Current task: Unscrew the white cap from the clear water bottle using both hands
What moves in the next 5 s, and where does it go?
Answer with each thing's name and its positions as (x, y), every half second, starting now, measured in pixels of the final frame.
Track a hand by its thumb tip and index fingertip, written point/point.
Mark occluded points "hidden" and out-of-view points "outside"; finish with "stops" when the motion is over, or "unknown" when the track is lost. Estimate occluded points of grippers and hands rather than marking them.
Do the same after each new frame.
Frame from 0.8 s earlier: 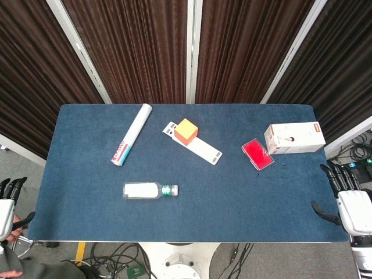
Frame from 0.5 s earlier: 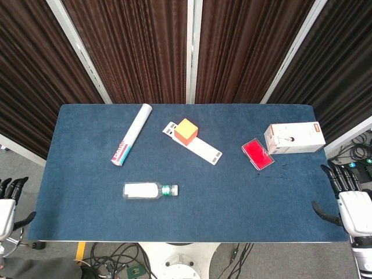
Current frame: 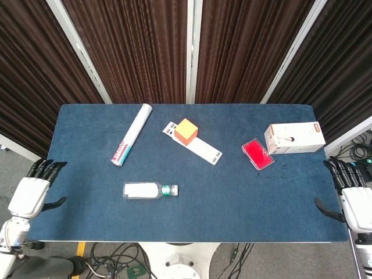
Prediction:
clear water bottle: (149, 191) (149, 191) (149, 191) (150, 191) (155, 189) (167, 186) (176, 182) (176, 179) (178, 180) stops
white bottle cap: (175, 190) (175, 190) (175, 190) (176, 190) (182, 189) (194, 186) (204, 183) (204, 178) (206, 180) stops
left robot hand: (66, 198)/(66, 163) (117, 198)/(130, 165) (133, 207)/(146, 175) (139, 204)/(148, 178) (147, 200)/(153, 178) (160, 195)/(166, 175) (169, 192)/(175, 172) (170, 189)/(175, 169) (172, 191)/(177, 170) stops
right robot hand: (316, 199)/(324, 162) (308, 198)/(313, 161) (308, 199)/(314, 162) (309, 199)/(315, 163) (298, 198)/(298, 162) (262, 193)/(251, 162) (232, 192)/(216, 165) (225, 193)/(210, 169) (221, 194)/(206, 170) stops

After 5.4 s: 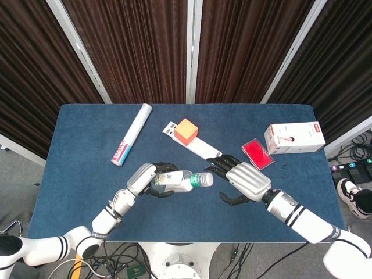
clear water bottle: (180, 181) (180, 180) (179, 179) (179, 178) (179, 178) (179, 178) (178, 178) (176, 177) (164, 178) (151, 178) (149, 177)
white bottle cap: (208, 180) (207, 179) (206, 176) (206, 173) (206, 173) (206, 172) (206, 170) (212, 168) (225, 171) (234, 178) (219, 188)
left robot hand: (174, 192)/(178, 170) (173, 191)/(178, 170) (173, 191)/(178, 169) (174, 190)/(177, 168) (174, 190)/(177, 168) (174, 190)/(177, 168) (173, 189)/(176, 167) (170, 189)/(173, 167) (157, 188)/(164, 165) (138, 187)/(148, 160) (123, 184)/(128, 153)
right robot hand: (220, 193)/(204, 169) (218, 194)/(202, 171) (219, 189)/(202, 165) (217, 184)/(201, 162) (213, 182)/(200, 162) (209, 179)/(200, 162) (209, 177)/(202, 162) (215, 175)/(208, 160) (227, 178)/(221, 164) (237, 185)/(231, 171) (231, 190)/(222, 176)

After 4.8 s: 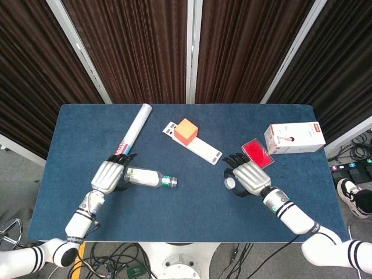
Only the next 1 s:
white bottle cap: (230, 183) (203, 195) (198, 193)
left robot hand: (130, 184)/(137, 155) (112, 183)/(116, 151) (69, 178)/(66, 147)
right robot hand: (233, 189)/(226, 177) (229, 191)/(217, 174) (270, 173)/(263, 145)

